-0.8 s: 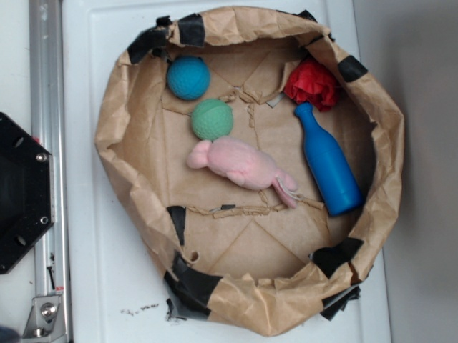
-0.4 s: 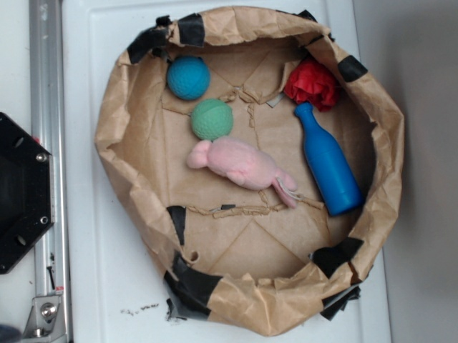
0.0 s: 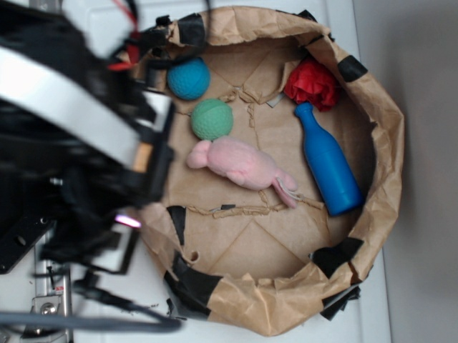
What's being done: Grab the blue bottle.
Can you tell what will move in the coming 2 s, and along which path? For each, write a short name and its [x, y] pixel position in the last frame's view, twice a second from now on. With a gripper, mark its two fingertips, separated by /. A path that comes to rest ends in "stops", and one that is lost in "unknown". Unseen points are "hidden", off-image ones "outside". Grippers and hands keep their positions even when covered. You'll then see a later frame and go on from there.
pink plush bunny: [242, 166] [242, 166] [238, 165] [230, 170] [225, 175]
green ball: [212, 119] [212, 119] hidden hidden [201, 124]
robot's right gripper: [158, 134]/[130, 223] [320, 106]/[293, 175] [349, 131]/[319, 186] [341, 150]/[311, 193] [306, 125]/[286, 194]

